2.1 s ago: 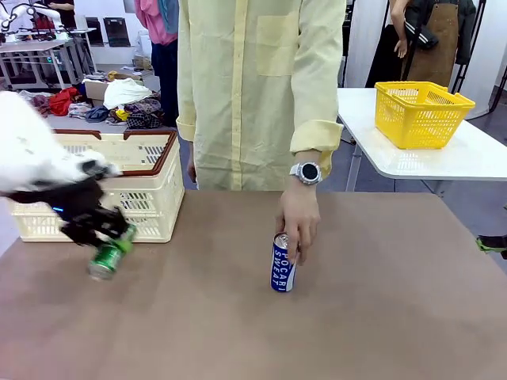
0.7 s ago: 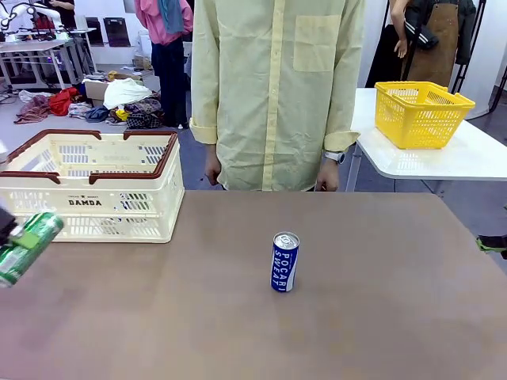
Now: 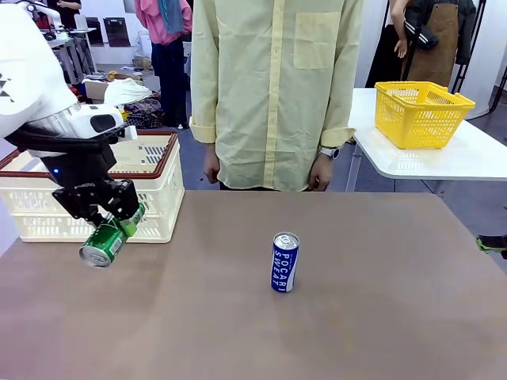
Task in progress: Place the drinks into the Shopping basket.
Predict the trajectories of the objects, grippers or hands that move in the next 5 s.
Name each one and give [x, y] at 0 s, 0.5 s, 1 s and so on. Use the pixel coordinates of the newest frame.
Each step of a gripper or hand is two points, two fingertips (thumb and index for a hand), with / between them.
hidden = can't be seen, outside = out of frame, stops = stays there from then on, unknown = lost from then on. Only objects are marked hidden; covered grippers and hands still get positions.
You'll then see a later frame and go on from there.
green soda can: [113, 234] [112, 230] [76, 162] [78, 144] [83, 156] [86, 177] [87, 191] [86, 204] [86, 216] stops
hand on the left: [214, 179]/[212, 183] [209, 182]/[208, 186] [206, 181]/[204, 185] [205, 180]/[203, 184] [202, 181]/[201, 184] [200, 180]/[200, 184] [202, 182]/[202, 186] [203, 185]/[202, 189] stops
hand on the right: [311, 187]/[314, 190] [304, 188]/[307, 191] [300, 187]/[303, 191] [301, 187]/[304, 191] [298, 188]/[302, 191] [298, 188]/[302, 192] [300, 188]/[304, 192] stops
robot's left gripper: [129, 232]/[106, 232] [131, 233]/[108, 233] [89, 154]/[64, 156] [94, 141]/[73, 143] [97, 155]/[75, 156] [100, 179]/[81, 177] [102, 193]/[83, 191] [106, 192]/[81, 189] [106, 182]/[74, 180] [104, 147]/[71, 156] [62, 211]/[56, 227]

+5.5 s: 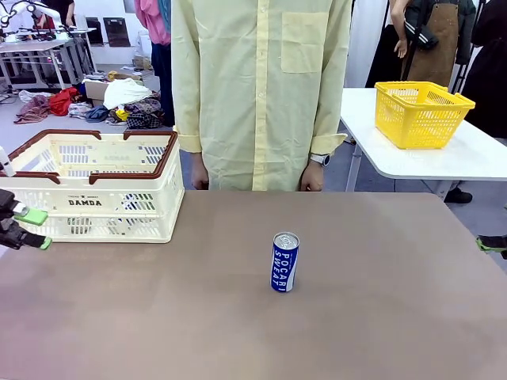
robot's left gripper: [42, 221]/[47, 242] [43, 219]/[47, 238] [42, 219]/[46, 238] [42, 219]/[46, 238] [157, 202]/[135, 214] [304, 210]/[260, 208] [319, 221]/[275, 216] [301, 232]/[258, 230] [305, 245]/[263, 247] [309, 252]/[268, 253] [302, 255]/[266, 255]

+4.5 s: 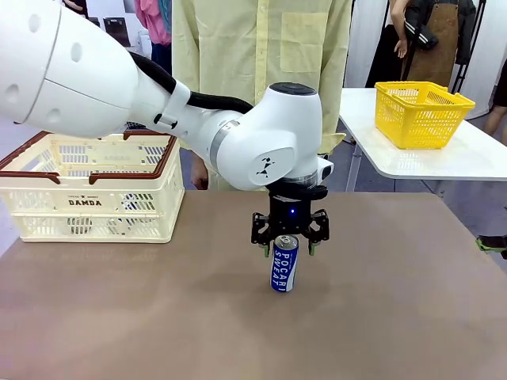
blue Pocari Sweat can: [284, 262] [284, 262] [284, 262] [254, 205] [224, 149] [233, 160] [152, 89] [86, 127] [72, 162] [78, 165] [94, 173]
robot's left gripper: [309, 252]/[268, 253] [302, 255]/[266, 255] [296, 258]/[271, 258] [278, 217]/[251, 215] [240, 144]/[211, 145] [246, 152]/[217, 152] [157, 83]/[132, 87] [89, 135]/[65, 141] [84, 157]/[60, 163] [94, 155]/[72, 161] [109, 165]/[89, 168]

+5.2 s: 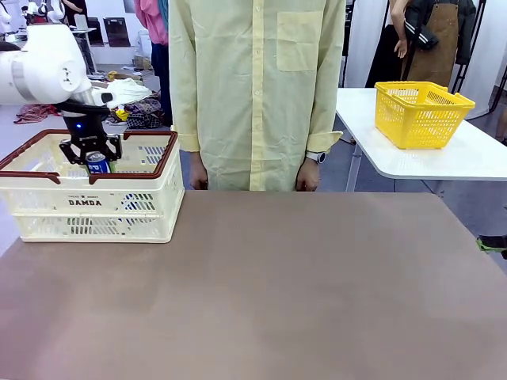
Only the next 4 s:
blue Pocari Sweat can: [101, 176] [104, 182] [109, 191] [114, 201] stops
robot's left gripper: [114, 173]/[93, 175] [116, 179]/[96, 180] [115, 181]/[92, 182] [119, 176]/[86, 177] [110, 134]/[77, 140] [52, 89]/[40, 123] outside/[5, 168] [6, 113]/[12, 153] [6, 116]/[11, 156]

